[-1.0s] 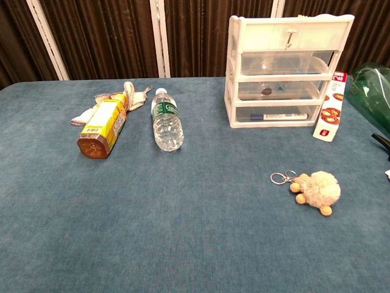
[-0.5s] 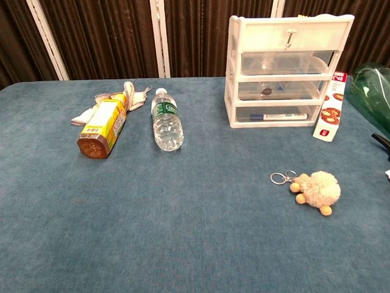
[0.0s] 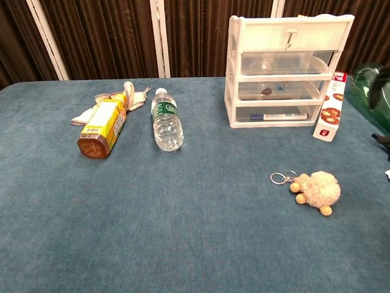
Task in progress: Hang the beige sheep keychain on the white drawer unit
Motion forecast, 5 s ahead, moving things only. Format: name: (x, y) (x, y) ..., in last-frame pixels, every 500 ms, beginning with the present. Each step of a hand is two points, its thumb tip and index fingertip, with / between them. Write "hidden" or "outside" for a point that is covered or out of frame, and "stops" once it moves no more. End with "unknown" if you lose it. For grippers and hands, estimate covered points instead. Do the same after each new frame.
beige sheep keychain: (315, 190) (315, 190) (315, 190) (315, 190) (315, 190) (315, 190) (315, 190) (314, 189) (287, 159) (284, 138) (284, 115)
white and black robot hand: (378, 140)/(372, 108) (295, 171)/(294, 154) (278, 180)/(278, 168) (275, 184)/(275, 175) (277, 185)/(278, 178) (278, 184)/(279, 180) (277, 184)/(279, 181) (276, 175)/(277, 170) (283, 135)/(284, 130) (289, 102)/(292, 97) (291, 78)/(295, 73)

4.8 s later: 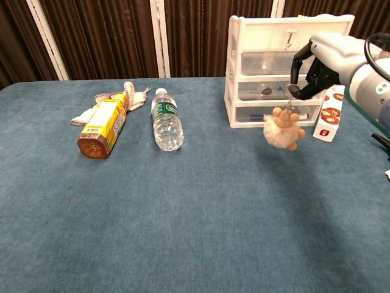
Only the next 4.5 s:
beige sheep keychain: (283, 126) (284, 99) (295, 77) (308, 74) (303, 76) (294, 74) (288, 73) (284, 73) (283, 83) (282, 89)
white and black robot hand: (291, 89)/(294, 84) (293, 61)/(296, 56) (303, 36)/(307, 31) (315, 34)/(318, 28) (311, 36)/(315, 31) (302, 36)/(307, 30) (292, 37)/(296, 31) (283, 41)/(286, 35) (273, 60)/(278, 40) (285, 61)/(302, 30)

